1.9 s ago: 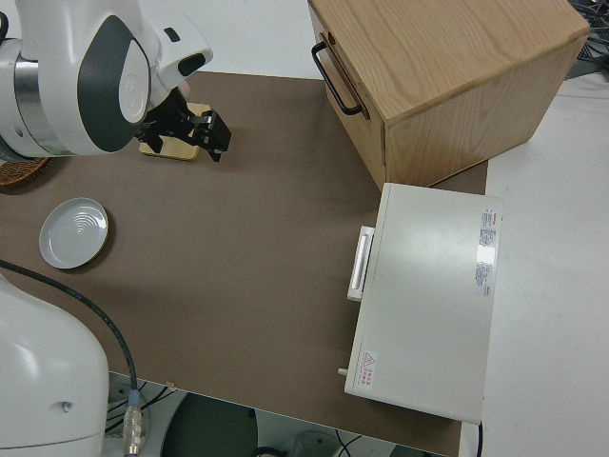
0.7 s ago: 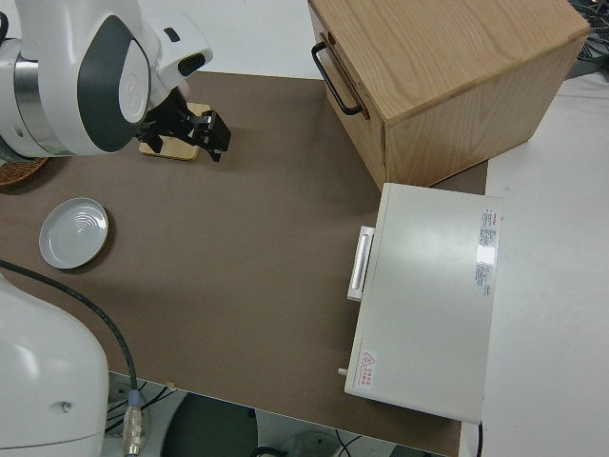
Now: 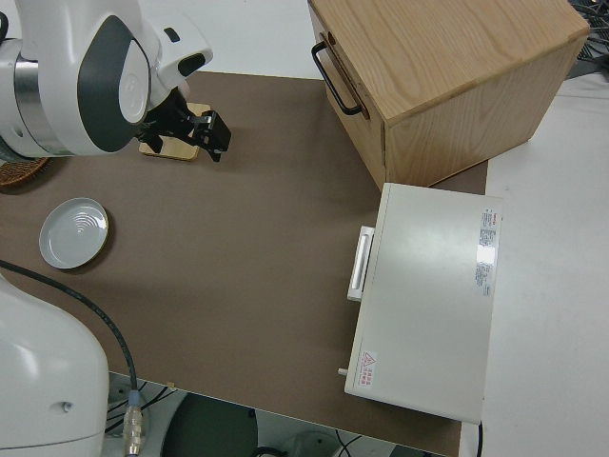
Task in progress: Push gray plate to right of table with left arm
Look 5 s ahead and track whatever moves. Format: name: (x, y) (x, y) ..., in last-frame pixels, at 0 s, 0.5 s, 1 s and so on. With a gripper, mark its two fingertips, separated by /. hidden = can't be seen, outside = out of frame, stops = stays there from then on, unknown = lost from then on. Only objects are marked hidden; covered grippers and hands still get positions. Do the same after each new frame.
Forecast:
left gripper: outside outside outside outside outside outside outside outside outside (44, 243)/(47, 237) (56, 248)/(59, 243)

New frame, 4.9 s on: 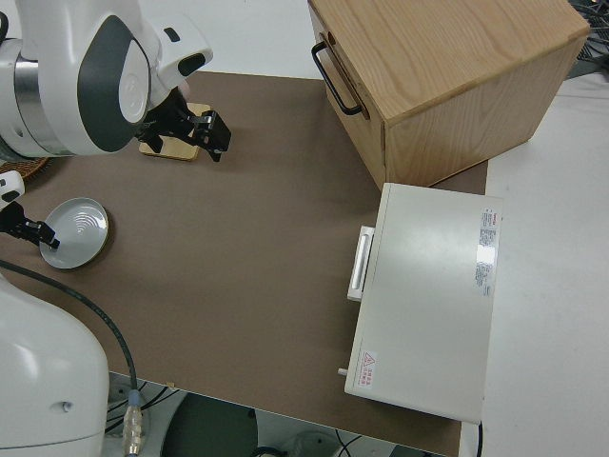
gray plate: (74, 233) (81, 242) (97, 249) (126, 256) (149, 259) (165, 264) (181, 269) (192, 271) (200, 271) (208, 270) (209, 270)
left gripper: (56, 248)/(59, 243) (57, 248)/(60, 243) (69, 252)/(72, 246) (98, 260)/(99, 254) (119, 265)/(121, 258) (134, 270)/(135, 264) (148, 276)/(150, 269) (150, 268)/(152, 261) (143, 250)/(146, 244) (136, 233)/(139, 227) outside

